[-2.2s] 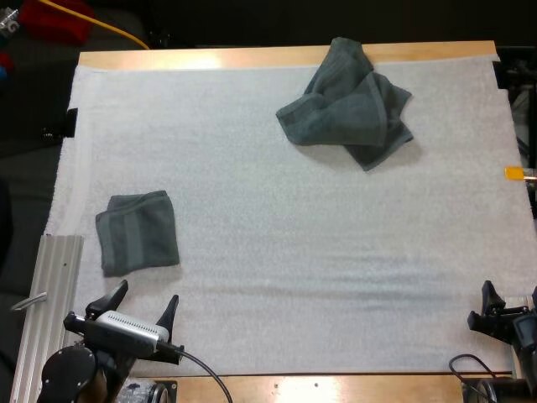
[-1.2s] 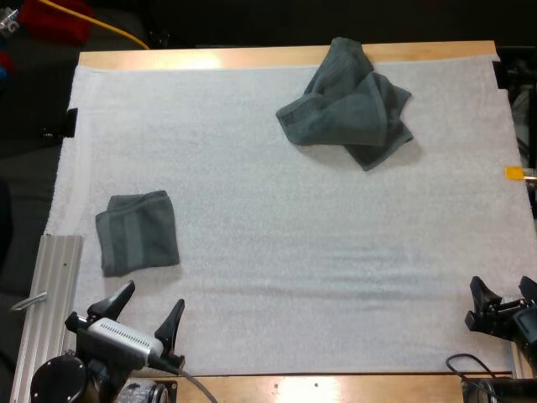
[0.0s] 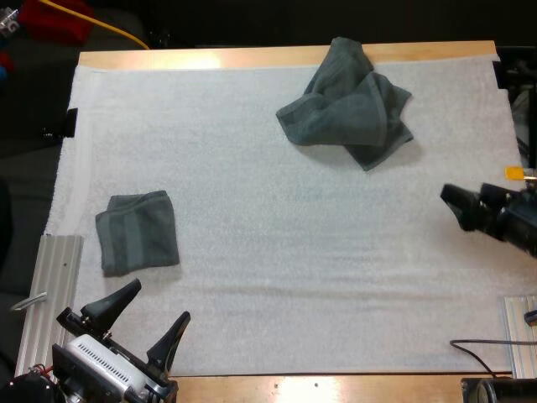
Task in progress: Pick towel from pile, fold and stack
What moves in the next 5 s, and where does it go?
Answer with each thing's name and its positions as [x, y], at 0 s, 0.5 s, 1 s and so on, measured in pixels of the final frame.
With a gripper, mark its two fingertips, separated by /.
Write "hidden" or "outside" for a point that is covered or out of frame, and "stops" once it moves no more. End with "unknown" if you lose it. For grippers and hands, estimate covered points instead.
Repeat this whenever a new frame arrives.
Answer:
dark gray towel: [344, 113] [344, 113] [344, 113] [344, 113] [344, 113] [344, 114] [344, 114] [344, 114] [343, 114] [341, 133] [335, 161]
robot's left gripper: [142, 289]/[185, 316] [145, 285]/[186, 310] [146, 284]/[186, 309] [149, 286]/[188, 310] [151, 287]/[189, 311] [154, 289]/[192, 315] stops
robot's right gripper: [446, 191]/[487, 177] [429, 146]/[463, 140] [392, 135]/[423, 132] [380, 121]/[406, 126] [374, 114]/[400, 121] [362, 127]/[388, 133] [360, 127]/[381, 133] [375, 123]/[376, 123] [363, 117]/[364, 117] [363, 106]/[364, 106] [357, 141]/[358, 140]

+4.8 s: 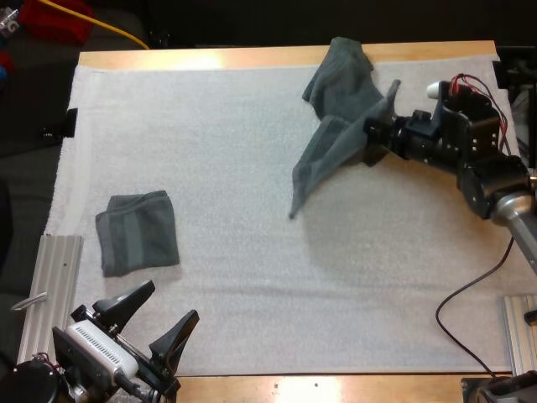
dark gray towel: [340, 147] [328, 181] [311, 220] [298, 246] stops
robot's left gripper: [156, 290]/[192, 315] [156, 290]/[192, 315] [161, 298]/[196, 321] [163, 299]/[197, 324] [174, 328]/[206, 353] [177, 334]/[208, 361] [179, 331]/[210, 357] [195, 297]/[225, 308] [206, 299]/[235, 299] [221, 302]/[251, 299] [240, 302]/[270, 299]
robot's right gripper: [371, 117]/[372, 117] [324, 197]/[325, 196] [282, 262]/[287, 254] [276, 277]/[303, 235] [298, 263]/[335, 228] [299, 258]/[342, 231] [324, 227]/[366, 208] [323, 262]/[357, 236] stops

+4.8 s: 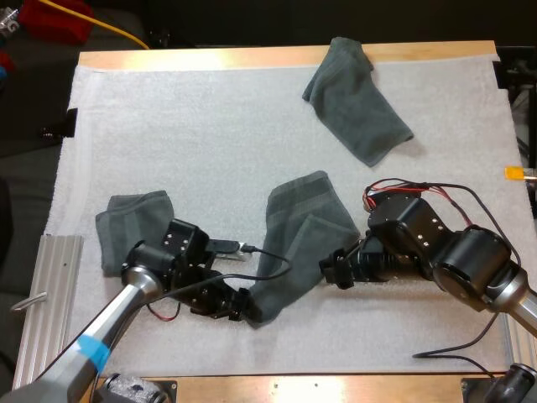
dark gray towel: [299, 246] [299, 246] [298, 246] [291, 241] [276, 236] [268, 245] [268, 252] stops
robot's left gripper: [235, 309]/[265, 306] [246, 299]/[267, 297] [251, 303]/[261, 302] [225, 274]/[225, 274] [222, 238]/[222, 238] [236, 242]/[236, 243] [222, 229]/[248, 258] [201, 275]/[227, 298] [214, 301]/[240, 319] [214, 307]/[239, 324] [208, 311]/[229, 325]
robot's right gripper: [323, 264]/[358, 237] [323, 264]/[358, 237] [323, 264]/[358, 237] [329, 259]/[364, 230] [330, 258]/[364, 228] [336, 256]/[371, 226] [338, 262]/[372, 232] [333, 257]/[368, 227] [341, 242]/[377, 216] [340, 240]/[376, 215] [333, 240]/[368, 215]

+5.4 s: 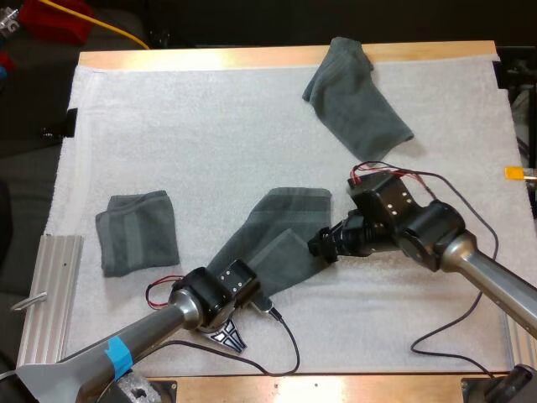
dark gray towel: [268, 252] [268, 252] [268, 252] [268, 252] [268, 252] [268, 252] [275, 245] [289, 236] [298, 252] [306, 269] [310, 286]
robot's left gripper: [214, 316]/[220, 320] [214, 319]/[217, 320] [212, 320]/[215, 322] [211, 321]/[214, 323] [211, 321]/[214, 323] [211, 321]/[214, 323] [215, 312]/[218, 314] [241, 248]/[242, 249] [237, 222]/[237, 222] [229, 243]/[229, 243] [243, 273]/[243, 273]
robot's right gripper: [313, 245]/[344, 221] [306, 244]/[330, 215] [286, 244]/[306, 216] [281, 253]/[300, 227] [283, 261]/[301, 237] [293, 249]/[298, 244] [309, 221]/[309, 220] [341, 192]/[341, 191] [370, 201]/[371, 200] [363, 248]/[364, 247] [360, 288]/[361, 287]

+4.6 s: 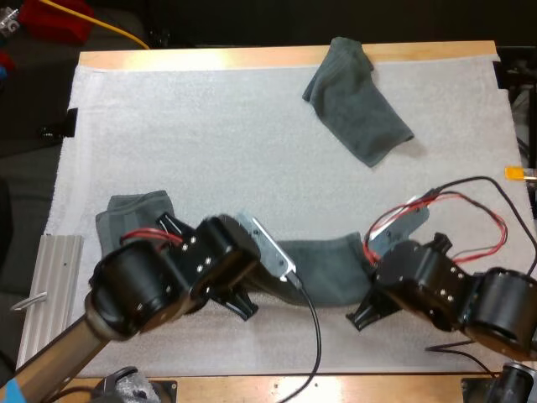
dark gray towel: [308, 272] [310, 289] [312, 306] [314, 279] [313, 260] [311, 248] stops
robot's left gripper: [234, 250]/[234, 250] [243, 277]/[243, 277] [239, 285]/[239, 285] [256, 240]/[256, 240] [259, 198]/[259, 198] [258, 178]/[258, 178] [263, 172]/[263, 172] [230, 151]/[260, 174] [211, 163]/[249, 181] [177, 198]/[224, 209] [164, 260]/[208, 270]
robot's right gripper: [364, 259]/[365, 258] [361, 292]/[361, 291] [363, 287]/[364, 286] [374, 234]/[375, 233] [375, 197]/[376, 196] [363, 189]/[364, 189] [359, 187]/[360, 186] [360, 176]/[388, 159] [389, 183]/[426, 158] [396, 223]/[441, 198] [404, 273]/[448, 246]

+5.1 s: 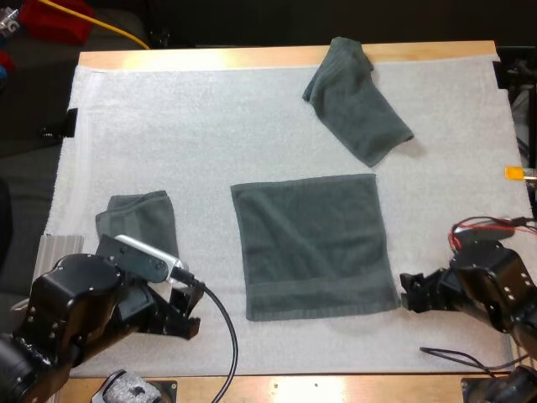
robot's left gripper: [163, 270]/[207, 280] [181, 303]/[221, 312] [187, 315]/[226, 322] [191, 318]/[229, 325] [191, 318]/[229, 325] [191, 318]/[229, 325] [191, 318]/[229, 325] [191, 318]/[229, 325] [191, 318]/[229, 325] [210, 302]/[246, 310] [227, 301]/[262, 304]
robot's right gripper: [407, 280]/[451, 253] [407, 306]/[450, 283] [391, 311]/[431, 295] [381, 303]/[421, 294] [372, 294]/[412, 290] [366, 286]/[403, 289] [369, 293]/[396, 296] [377, 299]/[397, 301] [390, 300]/[394, 301] [393, 303]/[395, 303] [394, 304]/[395, 303]

